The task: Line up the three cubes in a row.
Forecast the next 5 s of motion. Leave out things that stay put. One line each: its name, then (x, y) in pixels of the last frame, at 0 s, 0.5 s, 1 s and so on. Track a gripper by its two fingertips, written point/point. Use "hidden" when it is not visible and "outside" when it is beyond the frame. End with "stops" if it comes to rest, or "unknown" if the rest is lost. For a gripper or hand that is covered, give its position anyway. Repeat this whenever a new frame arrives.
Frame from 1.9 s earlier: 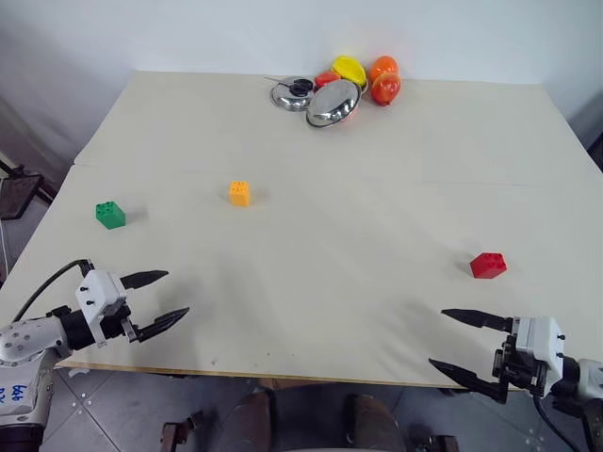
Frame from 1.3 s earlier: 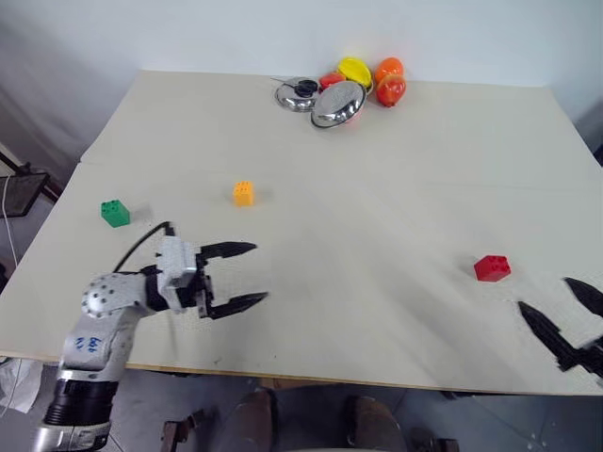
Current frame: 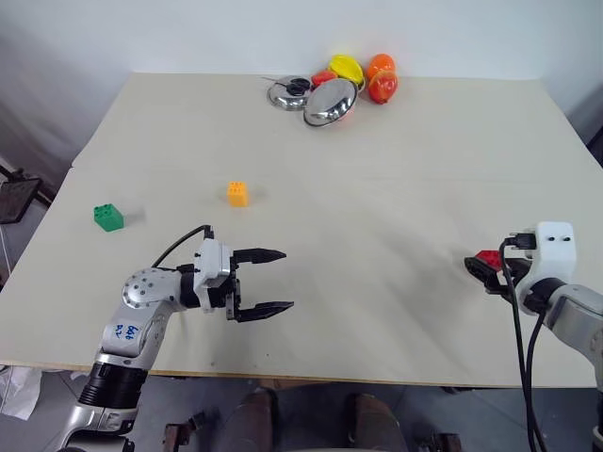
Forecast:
red cube: (487, 262) (466, 246) (385, 249) (378, 250) (381, 253) (386, 254) (384, 254) (387, 256) stops
green cube: (108, 218) (102, 221) (87, 227) (86, 228) (91, 226) (99, 221) (94, 223) (120, 217) (161, 208) (298, 243) (326, 252)
yellow-orange cube: (237, 193) (232, 194) (220, 196) (219, 196) (223, 196) (230, 195) (227, 196) (229, 195) (231, 195) stops
left gripper: (287, 255)/(294, 302) (280, 250)/(289, 298) (245, 257)/(260, 298) (237, 257)/(254, 299) (142, 274)/(177, 295) (34, 290)/(84, 283) (60, 232)/(108, 225) (112, 208)/(146, 209) (174, 196)/(190, 210) (314, 239)/(316, 257) (341, 249)/(341, 267)
right gripper: (490, 256)/(464, 259) (468, 240)/(453, 249) (383, 237)/(383, 261) (374, 236)/(377, 271) (428, 221)/(422, 263) (424, 223)/(410, 265) (384, 217)/(374, 263) (392, 224)/(381, 270) (425, 240)/(410, 284) (474, 271)/(455, 317) (486, 280)/(465, 326)

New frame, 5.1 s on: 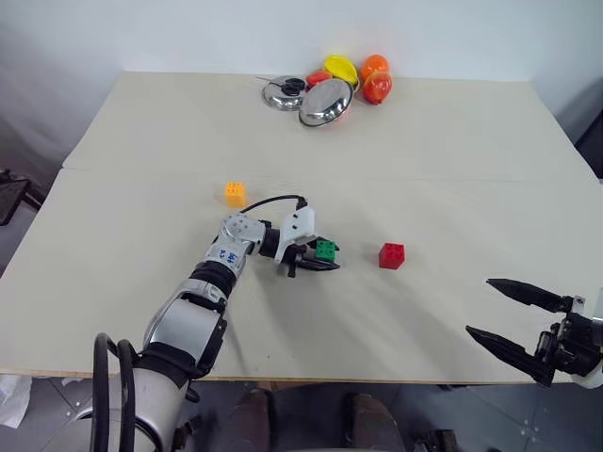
yellow-orange cube: (235, 194) (231, 195) (228, 195) (229, 196) (230, 196) (235, 200) (246, 221) (257, 242) (261, 253) stops
left gripper: (339, 249)/(340, 266) (332, 234)/(334, 270) (281, 222)/(282, 267) (232, 196)/(253, 229) (216, 194)/(248, 209) (221, 194)/(258, 202) (240, 214)/(263, 227) (260, 234)/(268, 253) (268, 245)/(269, 266) (274, 238)/(276, 271) (264, 232)/(268, 267)
right gripper: (486, 281)/(465, 327) (476, 279)/(457, 325) (450, 267)/(438, 315) (440, 257)/(428, 303) (433, 249)/(418, 292) (430, 249)/(413, 290) (448, 263)/(432, 305) (467, 277)/(450, 321) (482, 290)/(465, 335) (481, 290)/(463, 335) (467, 283)/(450, 328)

